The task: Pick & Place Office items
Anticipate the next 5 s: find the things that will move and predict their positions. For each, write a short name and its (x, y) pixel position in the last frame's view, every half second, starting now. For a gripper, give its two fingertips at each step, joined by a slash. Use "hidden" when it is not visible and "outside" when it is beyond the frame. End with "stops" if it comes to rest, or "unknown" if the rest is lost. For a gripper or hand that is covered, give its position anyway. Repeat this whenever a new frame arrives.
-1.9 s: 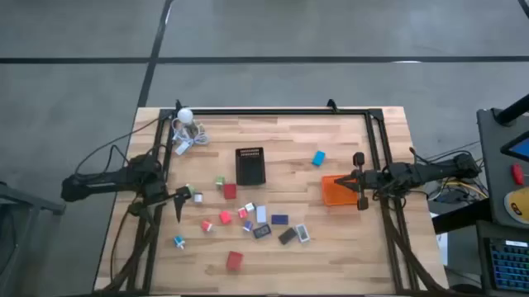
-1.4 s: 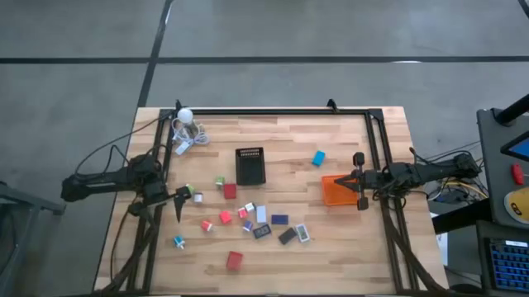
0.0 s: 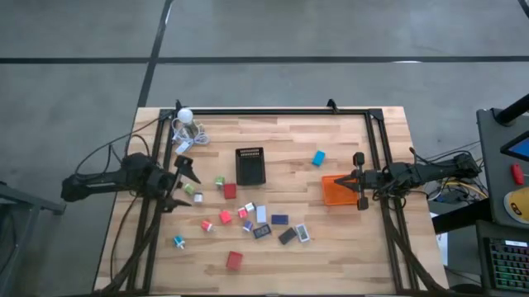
robot's left gripper: (200, 184)/(191, 206) (195, 174)/(187, 198) (204, 166)/(198, 190) (218, 164)/(214, 185) (213, 154)/(215, 168) (207, 160)/(219, 163) (208, 176)/(224, 177) (212, 179)/(228, 179) (213, 182)/(230, 183) (216, 182)/(227, 182) (217, 184)/(224, 184)

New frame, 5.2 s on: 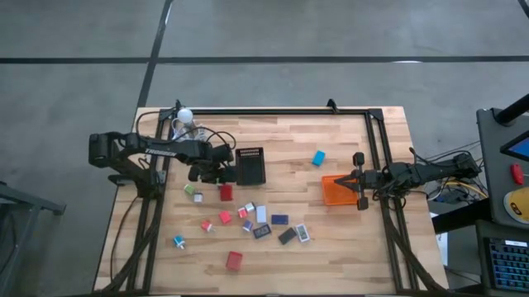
green stamp: (219, 181) hidden hidden hidden hidden hidden hidden hidden hidden (247, 169) (247, 169)
robot's left gripper: (218, 184)/(224, 184) (223, 174)/(229, 174) (241, 156)/(246, 159) (250, 160)/(254, 165) (245, 168)/(248, 173) (244, 169)/(248, 173) (243, 168)/(249, 175) (246, 165)/(252, 173) (247, 158)/(252, 170) (236, 171)/(238, 184) (228, 178)/(236, 188)

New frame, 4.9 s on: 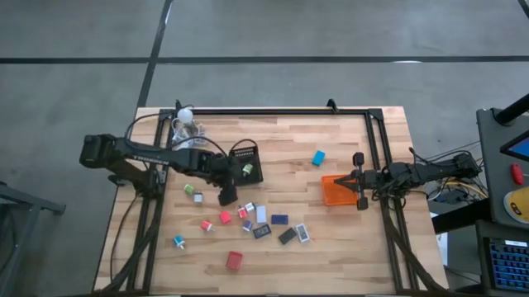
red ink pad: hidden (229, 192) (229, 192) (229, 192) (229, 192) (228, 192) (228, 192) (227, 190) (223, 182) (238, 163) (244, 158)
robot's left gripper: (232, 178)/(236, 190) (220, 186)/(232, 188) (220, 189)/(232, 191) (222, 191)/(234, 193) (222, 192)/(234, 194) (222, 194)/(235, 196) (222, 195)/(234, 197) (223, 196)/(234, 197) (220, 186)/(232, 187) (237, 154)/(244, 163) (244, 157)/(248, 167)

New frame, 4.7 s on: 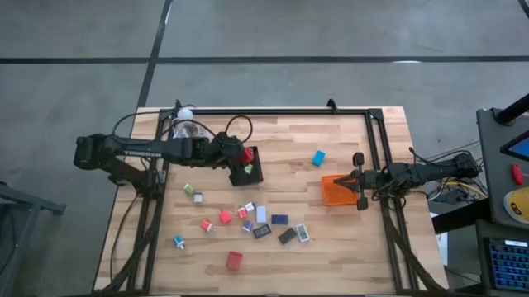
red ink pad: (246, 155) (244, 160) (243, 164) (245, 166) (246, 166) (246, 167) (245, 169) stops
robot's left gripper: (243, 153)/(248, 163) (241, 162)/(245, 171) (238, 167)/(243, 176) (240, 169)/(245, 178) (241, 169)/(246, 178) (241, 169)/(246, 178) (241, 168)/(247, 179) (241, 158)/(248, 171) (231, 165)/(245, 171) (220, 192)/(237, 193) (217, 210)/(234, 206)

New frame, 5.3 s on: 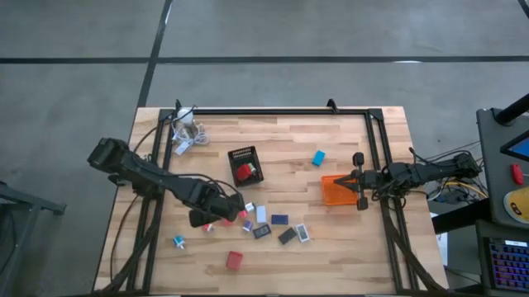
pink stamp: (226, 219) (226, 219) (226, 218) (226, 218) (227, 218) (228, 217) hidden (242, 175) (245, 172) (250, 169) (251, 171)
robot's left gripper: (218, 219)/(234, 213) (217, 220)/(233, 214) (219, 222)/(234, 215) (219, 222)/(234, 215) (222, 221)/(231, 216) (224, 221)/(232, 217) (226, 215)/(234, 211) (238, 178)/(246, 181) (242, 174)/(247, 180) (246, 168)/(249, 175) (245, 174)/(249, 181)

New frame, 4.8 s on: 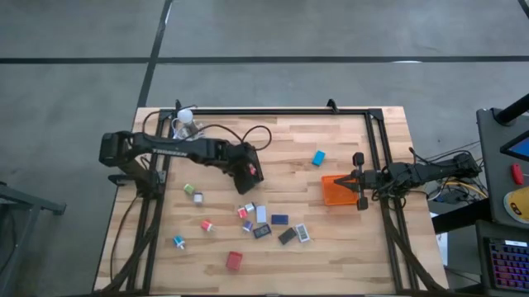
pink stamp: (251, 169) (250, 174) (250, 174) (252, 178) stops
robot's left gripper: (246, 171)/(249, 178) (245, 177)/(248, 184) (245, 178)/(248, 185) (244, 176)/(249, 187) (246, 170)/(251, 181) (226, 174)/(236, 181) (195, 196)/(210, 195) (191, 201)/(205, 200) stops

